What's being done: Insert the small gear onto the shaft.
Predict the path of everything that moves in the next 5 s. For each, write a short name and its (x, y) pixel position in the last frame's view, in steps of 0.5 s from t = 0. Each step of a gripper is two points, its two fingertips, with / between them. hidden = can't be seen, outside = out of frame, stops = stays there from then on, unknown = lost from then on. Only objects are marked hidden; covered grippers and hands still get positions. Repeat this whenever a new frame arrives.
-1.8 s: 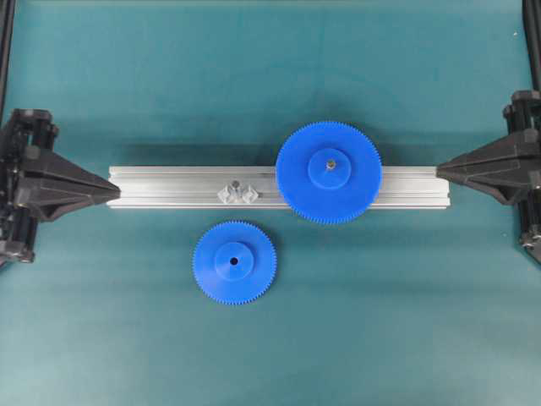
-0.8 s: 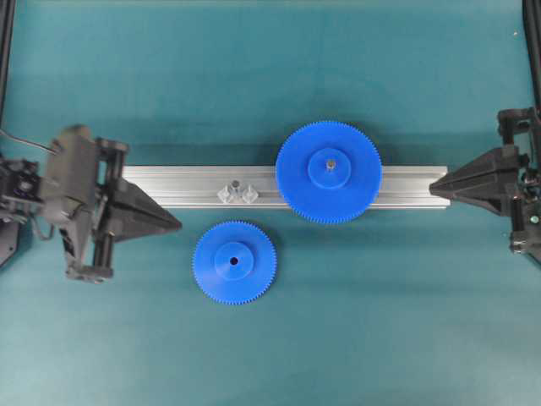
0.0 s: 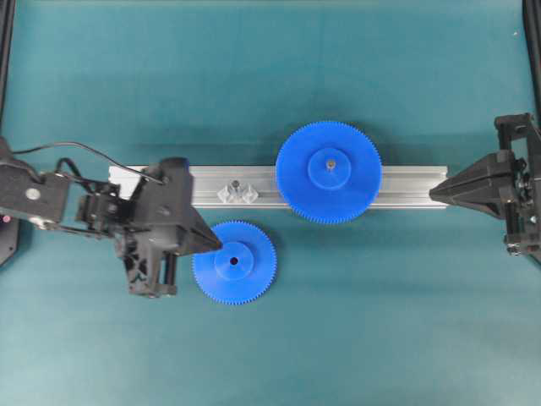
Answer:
robot's left gripper: (216, 245)/(216, 248) (231, 255)/(230, 258) (234, 258)/(234, 262) (235, 259)/(235, 262) (235, 259)/(234, 262) (234, 259)/(233, 263) (235, 254)/(234, 265) (239, 233)/(235, 288) (241, 232)/(237, 287) (238, 232)/(236, 287) (236, 233)/(234, 287)

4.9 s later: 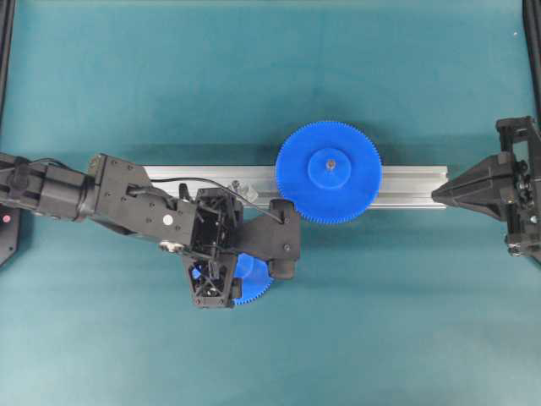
small blue gear: (234, 262) (234, 262) (234, 262) (234, 262) (234, 262) (234, 262) (236, 255) (238, 243) (241, 230) (240, 208) (242, 191)
robot's left gripper: (236, 233)/(234, 287) (239, 234)/(237, 288) (239, 234)/(237, 287) (236, 234)/(235, 287) (236, 241)/(234, 282) (236, 241)/(234, 282) (239, 239)/(237, 280) (245, 219)/(246, 262) (242, 203)/(243, 248) (239, 179)/(242, 225) (243, 159)/(244, 206)

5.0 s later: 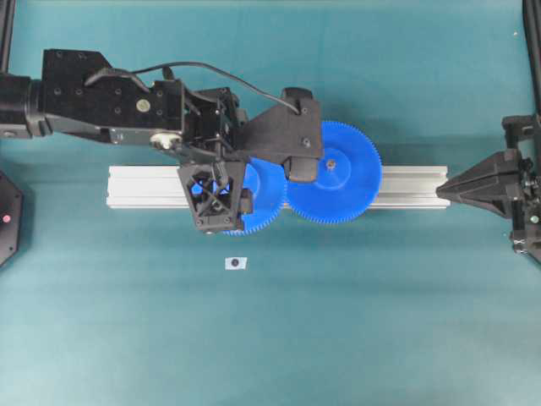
robot's left gripper: (243, 158)/(244, 205) (243, 158)/(245, 204) (243, 160)/(245, 205) (238, 162)/(241, 206) (237, 163)/(240, 206) (241, 163)/(245, 205) (236, 163)/(240, 205) (233, 168)/(239, 211) stops

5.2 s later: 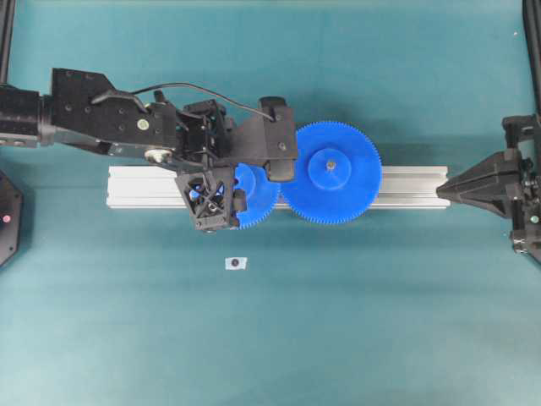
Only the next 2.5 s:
robot's left gripper: (232, 167)/(236, 210) (239, 160)/(243, 214) (245, 160)/(248, 216) (245, 158)/(248, 214) (242, 153)/(245, 210) (239, 148)/(242, 207)

